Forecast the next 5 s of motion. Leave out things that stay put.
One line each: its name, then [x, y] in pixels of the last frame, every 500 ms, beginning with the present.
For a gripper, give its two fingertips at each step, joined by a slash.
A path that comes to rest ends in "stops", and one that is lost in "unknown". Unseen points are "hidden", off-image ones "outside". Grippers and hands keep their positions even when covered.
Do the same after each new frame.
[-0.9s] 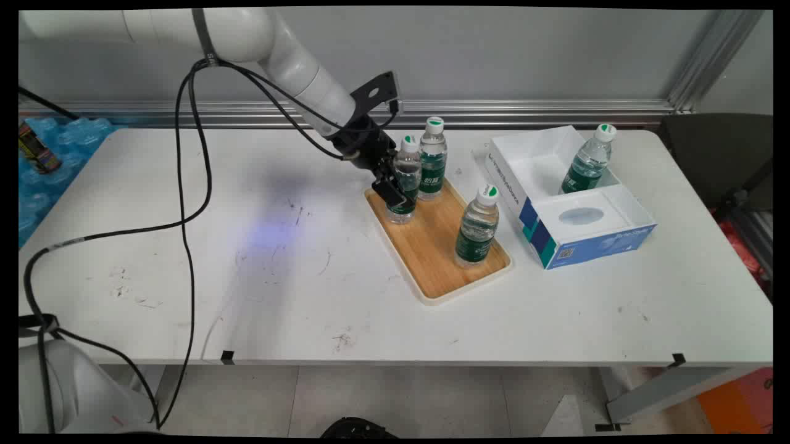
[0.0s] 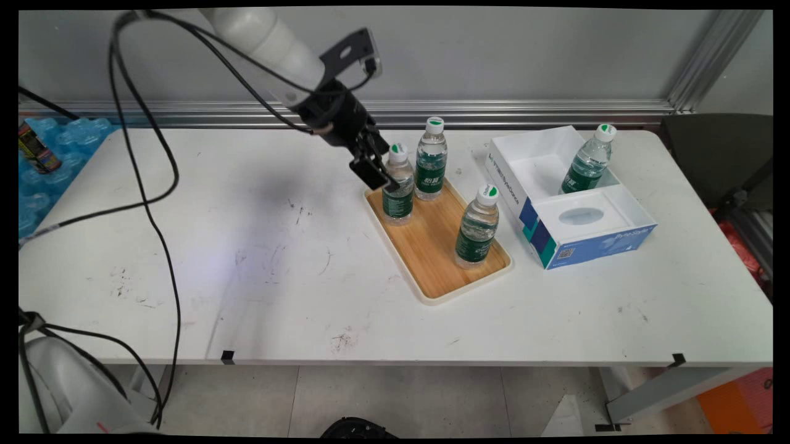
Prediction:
water bottle with green label: [588, 164] [588, 164] [588, 164] [588, 164] [588, 164] [588, 164] [588, 164] [591, 162] [598, 151] [605, 122] [583, 101]
black robot gripper: [388, 190]/[397, 160] [422, 163]/[431, 144] [457, 137]/[464, 128] [506, 146]/[512, 136] [541, 164]/[543, 150] [577, 182]/[575, 165] [599, 190]/[592, 168] [605, 181]/[596, 165] [612, 169]/[604, 153] [619, 142]/[612, 126] [595, 124]/[592, 107]

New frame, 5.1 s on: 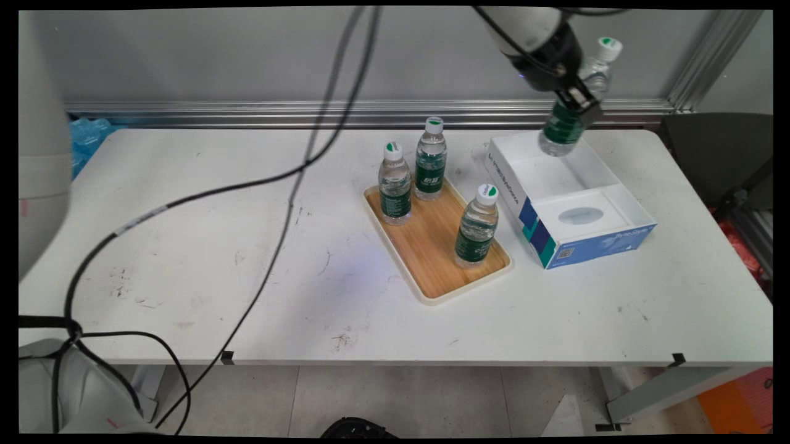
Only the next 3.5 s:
water bottle with green label: [579, 99] [499, 102] [435, 123] [415, 166] [419, 194] [429, 217] stops
black robot gripper: [591, 122]/[589, 105] [506, 128]/[511, 112] [438, 151]/[450, 135] [415, 195]/[429, 168] [419, 222]/[432, 193] [429, 246]/[441, 215] stops

